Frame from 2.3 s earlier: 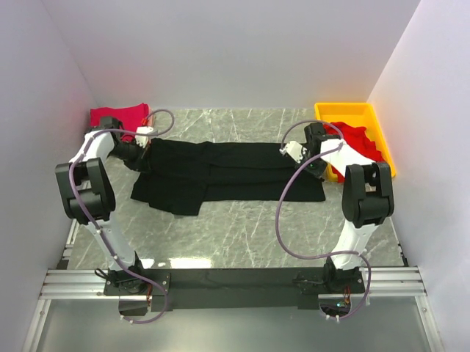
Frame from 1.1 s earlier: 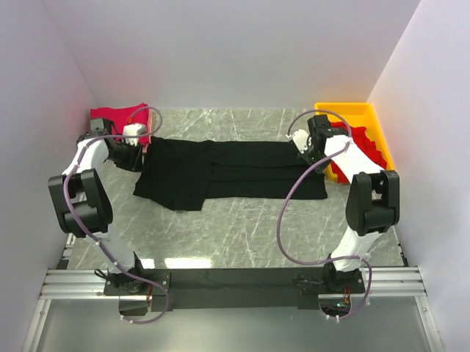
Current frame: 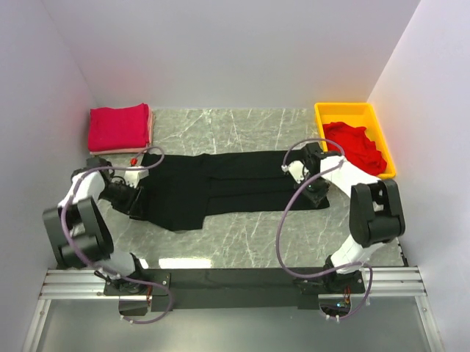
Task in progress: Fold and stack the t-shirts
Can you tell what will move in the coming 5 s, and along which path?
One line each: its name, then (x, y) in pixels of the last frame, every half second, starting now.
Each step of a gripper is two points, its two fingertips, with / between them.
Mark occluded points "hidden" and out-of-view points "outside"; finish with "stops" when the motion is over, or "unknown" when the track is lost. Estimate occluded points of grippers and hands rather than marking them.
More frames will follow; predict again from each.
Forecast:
robot's left gripper: (137, 211)/(142, 214) (160, 209)/(165, 228) (178, 216)/(180, 235) (178, 216)/(178, 216) (177, 178)/(177, 178) (176, 152)/(177, 154) (167, 135)/(174, 143) (173, 166)/(182, 172) (165, 161)/(175, 167) (157, 146)/(168, 152) (159, 147)/(170, 152)
robot's right gripper: (316, 206)/(318, 203) (309, 192)/(313, 188) (309, 193)/(313, 190) (310, 195)/(314, 192) (308, 190)/(312, 186) (304, 184)/(311, 178) (302, 184)/(307, 180) (300, 188)/(300, 188) (302, 185)/(302, 185) stops

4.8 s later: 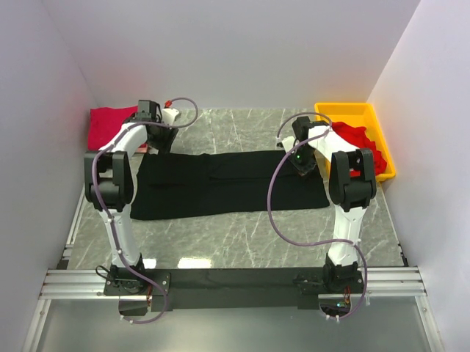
black t-shirt: (228, 184) (228, 184) (228, 184) (228, 184) (228, 184) (228, 184) (228, 184) (228, 184) (228, 189) (239, 192) (241, 178)
robot's left gripper: (159, 145)/(170, 151) (158, 150)/(164, 153) (165, 152)/(165, 152) (164, 151)/(164, 151) (166, 152)/(166, 152) (164, 186)/(164, 186) (157, 191)/(161, 198) (158, 175)/(167, 179) (160, 186)/(160, 186) (178, 168)/(178, 168) (187, 132)/(187, 132)
robot's right gripper: (301, 182)/(301, 182) (301, 181)/(301, 181) (302, 181)/(302, 181) (302, 181)/(302, 181) (302, 181)/(302, 181) (303, 182)/(303, 182) (302, 177)/(302, 177) (294, 165)/(294, 165) (299, 190)/(299, 190) (298, 211)/(298, 211) (292, 198)/(292, 198)

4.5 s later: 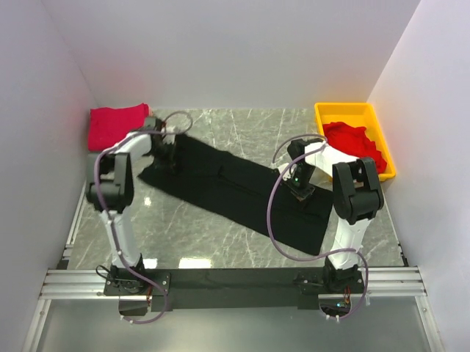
black t-shirt: (239, 192) (241, 178) (240, 179) (234, 186) (234, 190) (241, 189) (244, 190) (239, 194) (236, 196) stops
robot's left gripper: (176, 172)/(176, 172) (188, 133)/(188, 133) (163, 117)/(173, 117) (155, 143)/(169, 144) (201, 156)/(202, 156) (211, 149)/(211, 149) (226, 146)/(230, 148) (198, 138)/(204, 138) (218, 164)/(221, 164) (208, 161)/(212, 161) (204, 171)/(209, 172)
robot's right gripper: (299, 211)/(299, 211) (291, 199)/(291, 199) (296, 207)/(296, 207) (270, 233)/(270, 233) (265, 226)/(265, 226) (270, 225)/(270, 225) (268, 228)/(268, 228) (246, 241)/(246, 241) (256, 226)/(256, 226) (262, 223)/(262, 223) (262, 219)/(262, 219)

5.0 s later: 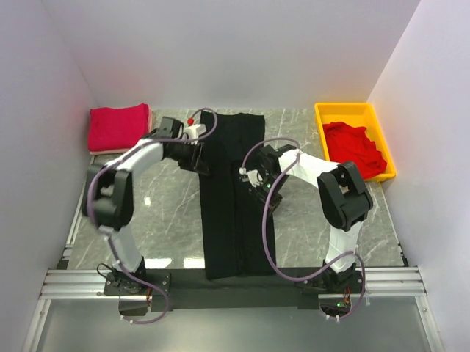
robot's left gripper: (204, 172)/(209, 173) (210, 203)/(213, 203) (200, 202)/(205, 203) (207, 159)/(211, 159) (210, 162)/(213, 162) (213, 152)/(217, 150) (196, 140)/(205, 141) (183, 195)/(188, 211) (180, 204)/(186, 220) (179, 202)/(186, 218) (181, 208)/(185, 223)
robot's right gripper: (263, 221)/(263, 221) (261, 234)/(261, 234) (262, 229)/(262, 229) (252, 161)/(252, 161) (247, 160)/(247, 160) (249, 148)/(250, 148) (247, 142)/(259, 138) (268, 223)/(272, 206) (268, 261)/(266, 246) (271, 268)/(269, 259) (266, 256)/(266, 256)

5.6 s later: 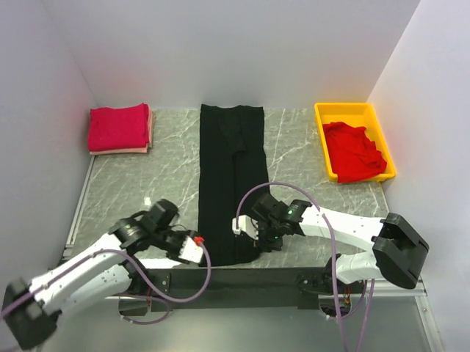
black t-shirt: (234, 186) (234, 186) (234, 185) (234, 185) (234, 182) (234, 187) (234, 185) (234, 176) (234, 170) (234, 164) (234, 164)
robot's left gripper: (201, 247)/(196, 259) (214, 252)/(209, 266) (216, 253)/(211, 266) (218, 258)/(215, 265) (215, 255)/(215, 255) (214, 259)/(214, 259) (215, 253)/(215, 253) (215, 208)/(215, 208) (217, 170)/(217, 170) (217, 153)/(217, 161) (202, 162)/(204, 173)
robot's right gripper: (264, 250)/(264, 250) (263, 247)/(263, 247) (263, 244)/(263, 244) (263, 244)/(263, 244) (264, 242)/(264, 242) (265, 246)/(265, 246) (270, 246)/(270, 246) (267, 206)/(267, 206) (263, 166)/(263, 166) (263, 162)/(263, 154) (265, 182)/(265, 171)

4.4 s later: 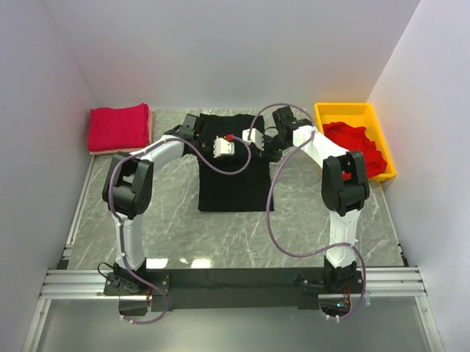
black t-shirt: (234, 164) (234, 164) (234, 164) (234, 164) (233, 174) (233, 192) (232, 200) (231, 194) (231, 185) stops
robot's left gripper: (218, 156)/(218, 161) (202, 157)/(204, 167) (208, 202)/(208, 215) (209, 205)/(209, 214) (208, 211)/(208, 211) (207, 229)/(207, 229) (199, 232)/(199, 232) (198, 185)/(198, 185) (209, 153)/(209, 153) (211, 153)/(212, 153) (202, 140)/(207, 144)
robot's right gripper: (263, 161)/(263, 157) (267, 172)/(268, 161) (266, 213)/(265, 201) (268, 214)/(267, 210) (267, 210)/(267, 210) (269, 231)/(269, 231) (271, 233)/(271, 233) (269, 186)/(269, 186) (263, 154)/(263, 154) (266, 157)/(266, 157) (262, 143)/(265, 139)

